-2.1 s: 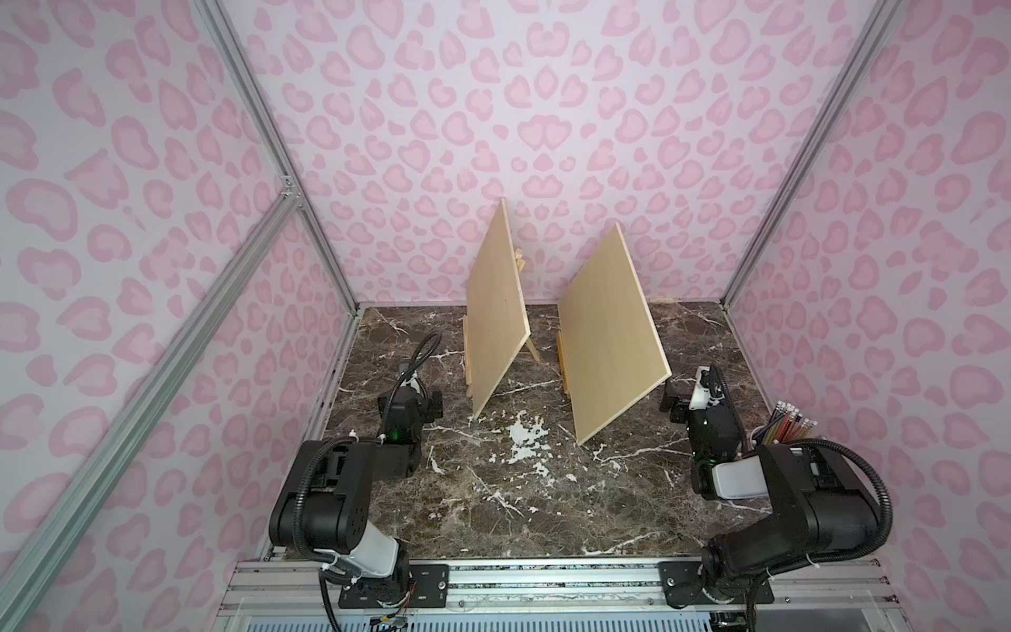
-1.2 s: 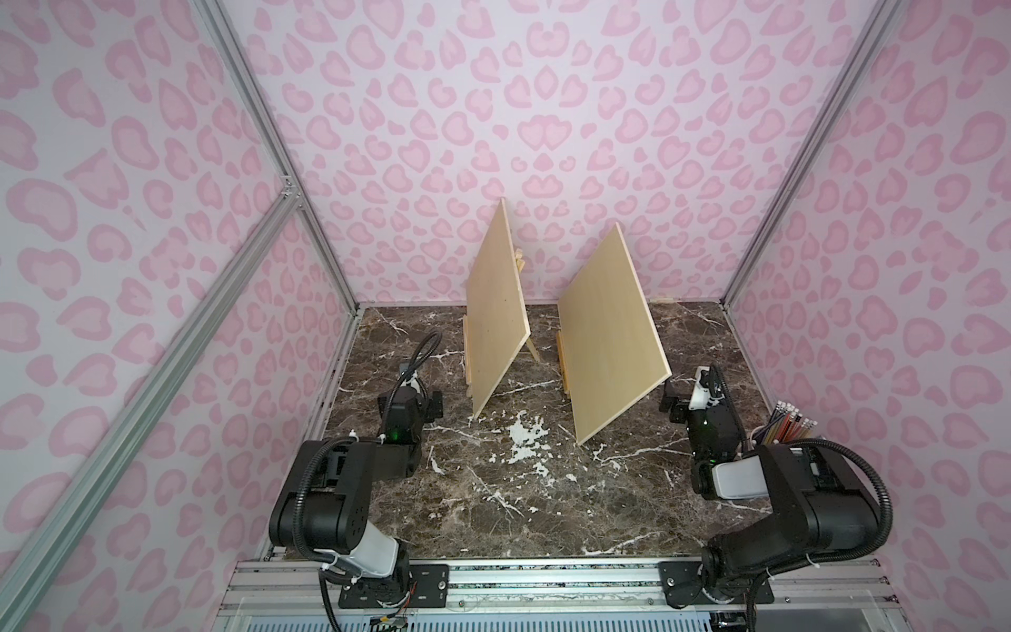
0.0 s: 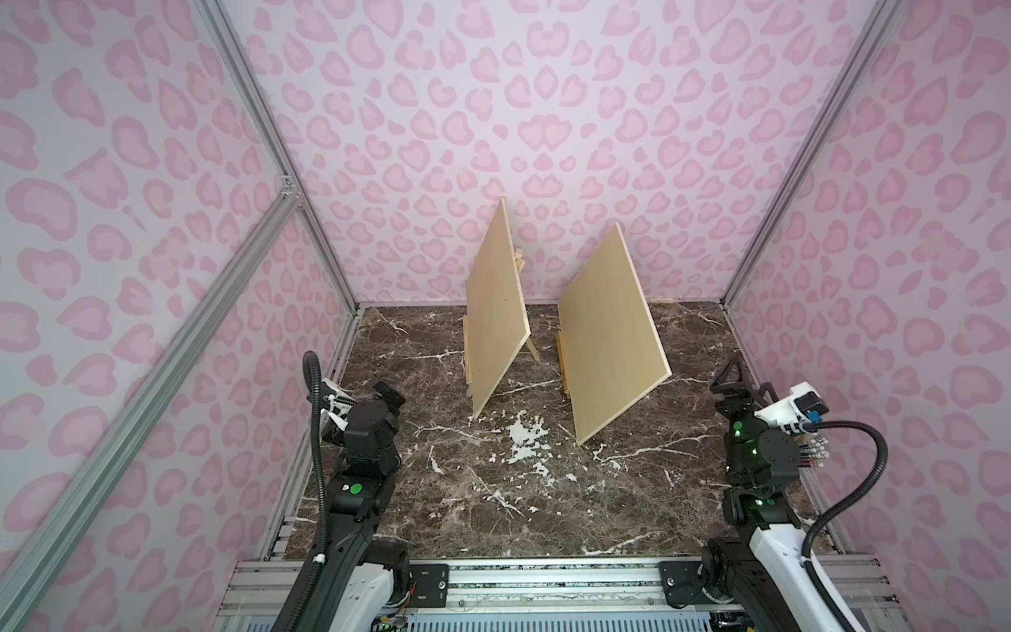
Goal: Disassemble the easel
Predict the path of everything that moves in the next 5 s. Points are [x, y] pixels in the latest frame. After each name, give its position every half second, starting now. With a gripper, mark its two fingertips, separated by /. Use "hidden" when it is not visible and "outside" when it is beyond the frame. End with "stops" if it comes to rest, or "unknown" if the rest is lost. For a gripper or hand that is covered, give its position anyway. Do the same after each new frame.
robot's left gripper: [338, 408]/[374, 376] [393, 376]/[430, 355] [419, 408]/[451, 384] [434, 431]/[465, 407] [434, 438]/[467, 415] [441, 440]/[474, 419] [445, 438]/[477, 418] [440, 433]/[473, 413] [433, 434]/[464, 413] stops
robot's right gripper: [734, 358]/[763, 382] [666, 312]/[688, 314] [502, 300]/[533, 296] [515, 284]/[542, 283] [500, 305]/[521, 302] [506, 307]/[519, 304] [498, 300]/[533, 294] [512, 348]/[556, 342] [515, 342]/[545, 344] [508, 339]/[531, 342] [517, 332]/[528, 334]

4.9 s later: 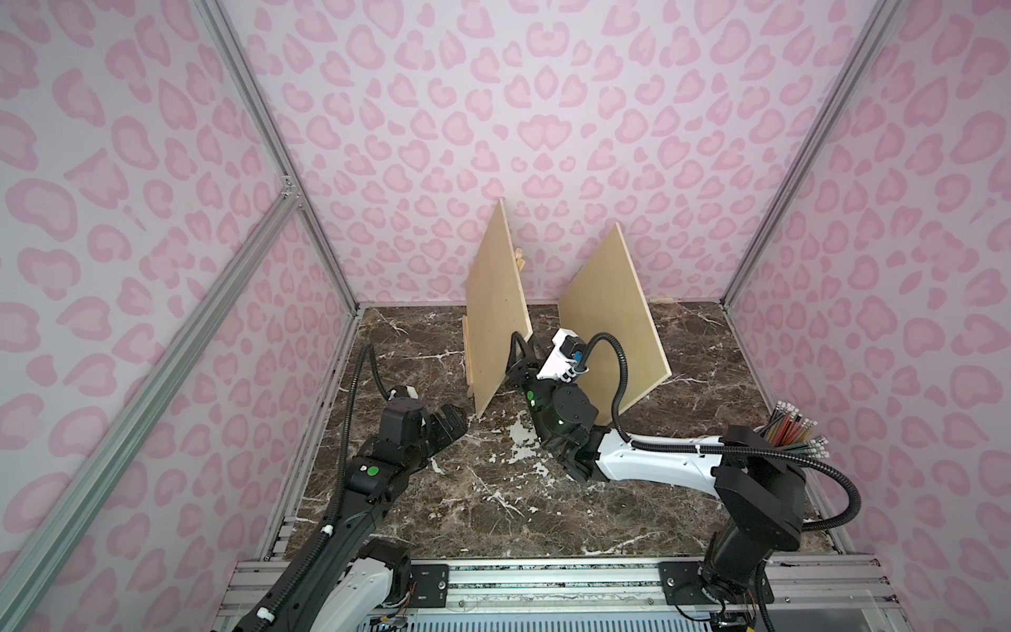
light plywood board: [496, 310] [495, 311] [491, 319] [494, 328] [498, 340] [495, 367] [494, 375] [493, 381] stops
robot's left gripper: [432, 434]/[464, 412] [433, 434]/[464, 412] [433, 434]/[464, 412] [433, 434]/[464, 413] [447, 419]/[471, 398] [457, 410]/[474, 386] [451, 446]/[465, 418] [460, 438]/[467, 411] [469, 444]/[472, 415] [464, 438]/[466, 409] [453, 423]/[456, 404]
robot's right gripper: [514, 334]/[529, 336] [528, 330]/[530, 330] [530, 325]/[534, 325] [541, 316]/[544, 316] [555, 312]/[558, 313] [561, 314]/[564, 314] [561, 316]/[564, 317] [558, 322]/[560, 323] [554, 323]/[557, 324] [562, 337]/[564, 339] [585, 359]/[586, 361]

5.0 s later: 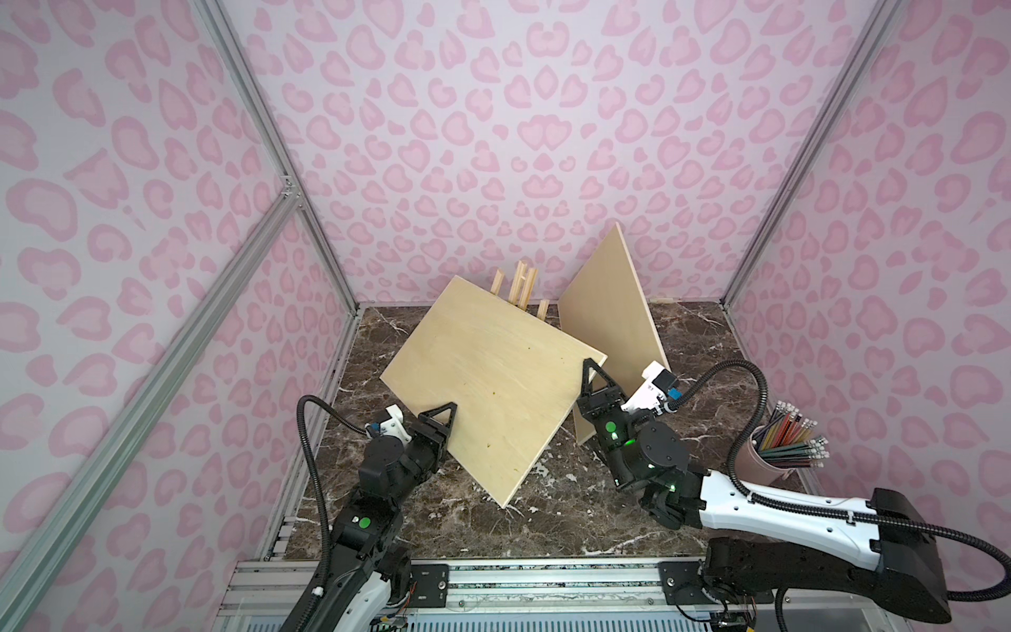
light plywood board: [491, 387] [493, 384] [475, 371] [457, 378] [451, 390] [436, 404] [442, 397] [440, 385] [428, 365] stops
robot's left gripper: [452, 423]/[455, 404] [443, 402]/[442, 397] [426, 383]/[426, 379] [406, 378]/[408, 373] [400, 384]/[401, 379] [396, 390]/[398, 385] [407, 375]/[410, 371] [408, 364]/[411, 361] [395, 347]/[398, 344] stops
robot's right gripper: [586, 361]/[587, 363] [602, 385]/[602, 387] [592, 392]/[592, 394] [560, 409]/[567, 416] [546, 427]/[561, 432] [551, 429]/[570, 429] [552, 426]/[583, 415] [550, 445]/[581, 430] stops

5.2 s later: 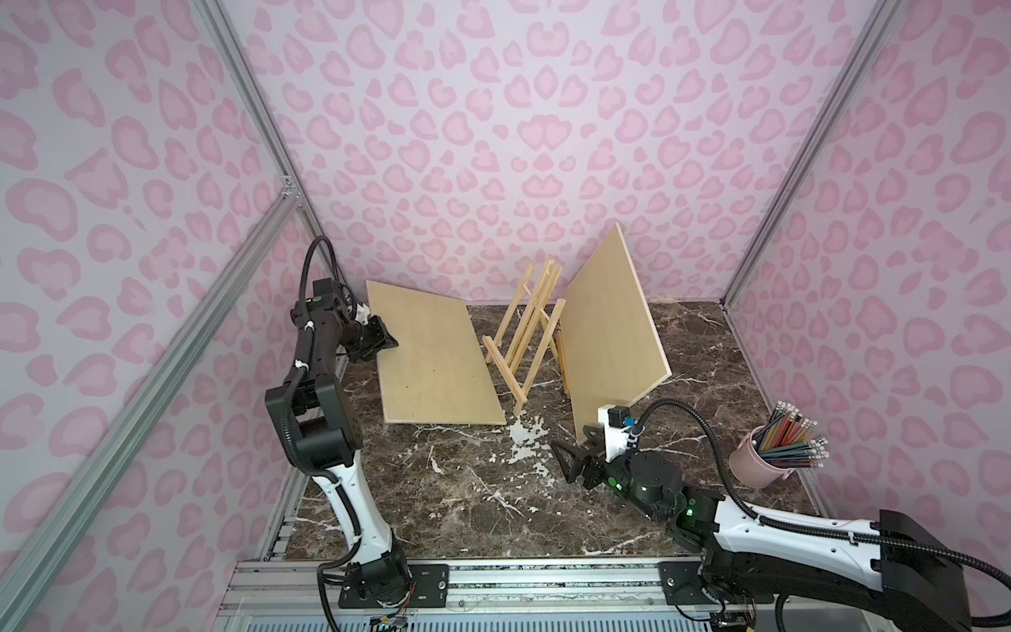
light plywood board: [431, 359] [425, 378] [423, 382] [423, 382] [423, 382] [423, 382] [417, 384] [403, 389] [395, 393] stops
robot's left gripper: [386, 355]/[395, 348] [357, 372]/[374, 363] [334, 391]/[357, 384] [442, 382]/[443, 381] [487, 383]/[488, 382] [494, 385]/[495, 384] [487, 399]/[487, 398] [467, 423]/[468, 422] [412, 374]/[413, 373] [337, 392]/[338, 391] [328, 406]/[329, 405]
robot's right gripper: [552, 443]/[582, 429] [553, 442]/[584, 429] [554, 441]/[584, 428] [559, 438]/[590, 427] [559, 439]/[589, 428] [559, 438]/[590, 427] [563, 436]/[593, 425] [566, 434]/[596, 424] stops

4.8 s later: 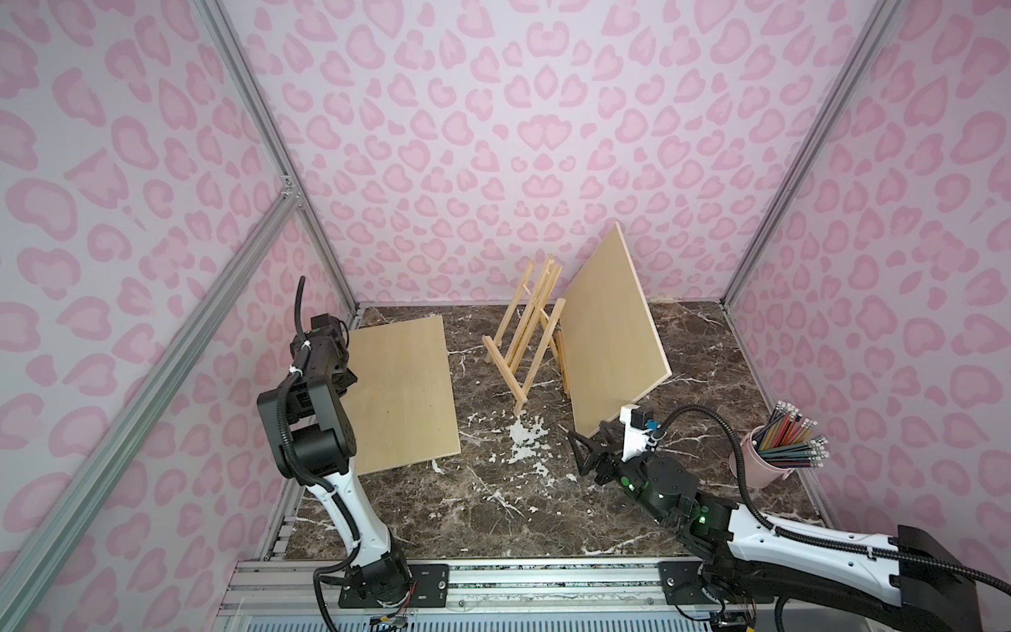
light plywood board: [395, 393] [395, 393] [395, 393] [395, 393] [415, 389] [420, 386] stops
tan plywood board: [610, 337] [610, 337] [610, 337] [610, 337] [610, 337] [610, 337] [610, 337] [604, 338] [588, 341] stops
robot's left gripper: [326, 403]/[327, 402] [322, 405]/[323, 404] [323, 410]/[323, 409] [330, 402]/[331, 401] [348, 389]/[349, 389] [358, 378]/[359, 378] [365, 359]/[367, 358] [400, 337]/[421, 322] [417, 415]/[453, 391] [434, 439]/[468, 417] [432, 450]/[466, 428]
robot's right gripper: [570, 433]/[599, 424] [575, 432]/[604, 424] [584, 431]/[612, 424] [592, 429]/[620, 423] [597, 427]/[624, 422] [596, 427]/[624, 422] [595, 427]/[622, 423] [584, 409]/[616, 406] [573, 363]/[607, 364] [639, 347]/[669, 353] [506, 371]/[542, 362]

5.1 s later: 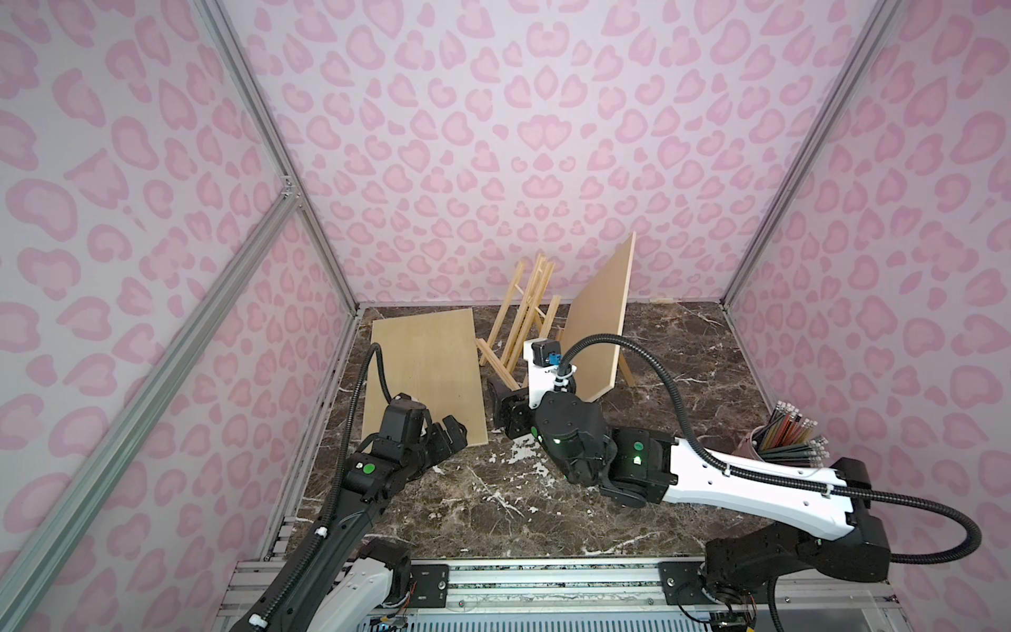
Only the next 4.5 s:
small wooden easel: [520, 332] [520, 332] [520, 332] [520, 332] [520, 332] [520, 332] [520, 332] [520, 332] [523, 329] [528, 300]
robot's left gripper: [430, 451]/[465, 429] [446, 454]/[480, 436] [457, 449]/[491, 434] [443, 449]/[478, 435] stops
robot's right gripper: [490, 379]/[528, 369] [614, 312]/[649, 318] [509, 364]/[542, 358] [492, 365]/[521, 366] [535, 368]/[564, 372] [545, 355]/[576, 355] [524, 347]/[553, 347] [526, 338]/[548, 339] [531, 331]/[534, 330] [536, 306]/[541, 306]

